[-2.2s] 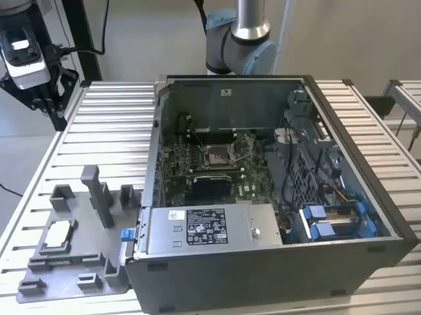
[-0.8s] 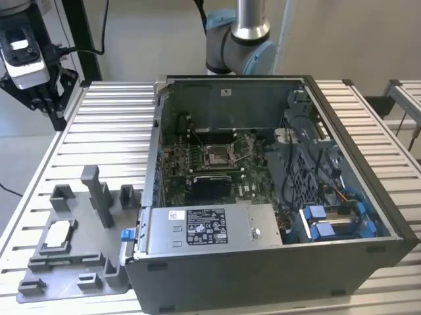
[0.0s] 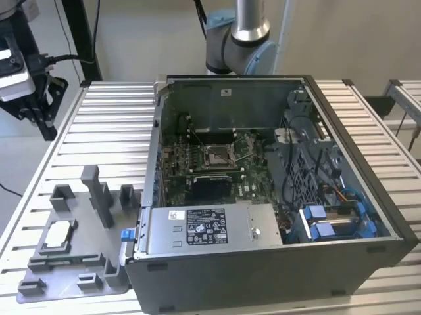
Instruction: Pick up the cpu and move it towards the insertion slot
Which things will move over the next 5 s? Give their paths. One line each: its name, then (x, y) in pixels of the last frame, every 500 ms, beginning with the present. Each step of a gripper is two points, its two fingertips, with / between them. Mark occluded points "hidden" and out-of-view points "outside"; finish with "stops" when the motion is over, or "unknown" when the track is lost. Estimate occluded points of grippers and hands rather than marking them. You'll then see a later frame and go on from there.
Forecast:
gripper: (44, 179)/(44, 179) (38, 190)/(38, 190) (33, 200)/(33, 200) (30, 202)/(30, 202) (29, 202)/(29, 202) (29, 202)/(29, 202) (30, 204)/(30, 204) (32, 207)/(32, 207) (34, 210)/(34, 210) (36, 213)/(36, 213) (38, 217)/(38, 217)

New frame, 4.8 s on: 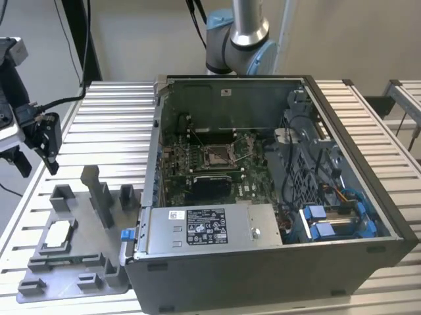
gripper: (37, 215)/(37, 215) (39, 220)/(39, 220) (41, 225)/(41, 225) (42, 226)/(42, 226) (42, 227)/(42, 227) (43, 229)/(43, 229) (45, 234)/(45, 234) (46, 241)/(46, 241) (47, 246)/(47, 246) (48, 249)/(48, 249) (49, 253)/(49, 253)

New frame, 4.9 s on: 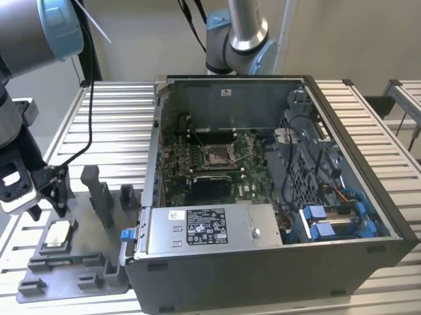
gripper: (49, 252)/(49, 252) (50, 256)/(50, 256) (50, 258)/(50, 258) (68, 250)/(27, 265) (76, 247)/(18, 268) (77, 249)/(20, 269) (78, 251)/(22, 271) (79, 253)/(23, 272) (79, 254)/(24, 273) (79, 254)/(24, 274) (54, 266)/(54, 266)

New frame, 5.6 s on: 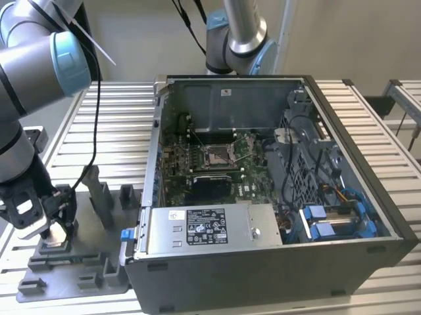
silver CPU chip: (58, 233) (54, 227) (48, 219) (43, 213) (37, 206) (31, 197) (23, 188) (16, 177) (11, 165) (7, 151) (3, 138)
gripper: (54, 266)/(54, 266) (52, 262)/(52, 262) (48, 258)/(48, 258) (44, 253)/(44, 253) (39, 247)/(39, 247) (35, 241)/(35, 241) (30, 234)/(30, 234) (24, 227)/(24, 227) (18, 219)/(18, 219) (11, 210)/(11, 210) (4, 201)/(4, 201)

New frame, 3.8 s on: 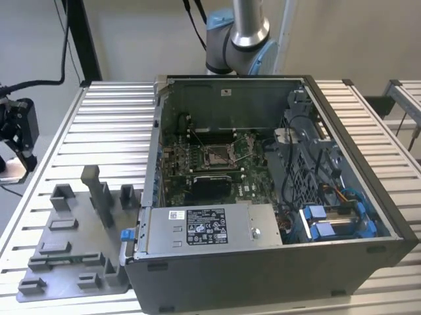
silver CPU chip: (13, 171) (8, 157) (4, 143) (0, 129) (0, 123) (0, 117) (0, 113) (12, 112) (25, 112) (39, 112) (55, 112)
gripper: (20, 222)/(20, 222) (14, 214)/(14, 214) (7, 205)/(7, 205) outside outside outside (14, 177)/(14, 177) (38, 172)/(38, 172) (61, 168)/(61, 168) (82, 164)/(82, 164) (102, 160)/(102, 160)

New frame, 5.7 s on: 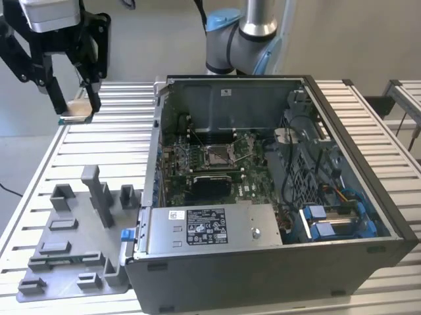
silver CPU chip: (77, 111) (88, 110) (95, 110) (101, 110) (109, 110) (117, 110) (125, 109) (134, 109) (144, 109) (155, 108) (165, 108)
gripper: (129, 154)/(129, 154) (142, 152)/(142, 152) (150, 150)/(150, 150) (157, 149)/(157, 149) (164, 148)/(164, 148) (174, 146)/(174, 146) (185, 144)/(185, 144) (194, 142)/(194, 142) (204, 140)/(204, 140) (215, 138)/(215, 138) (226, 135)/(226, 135)

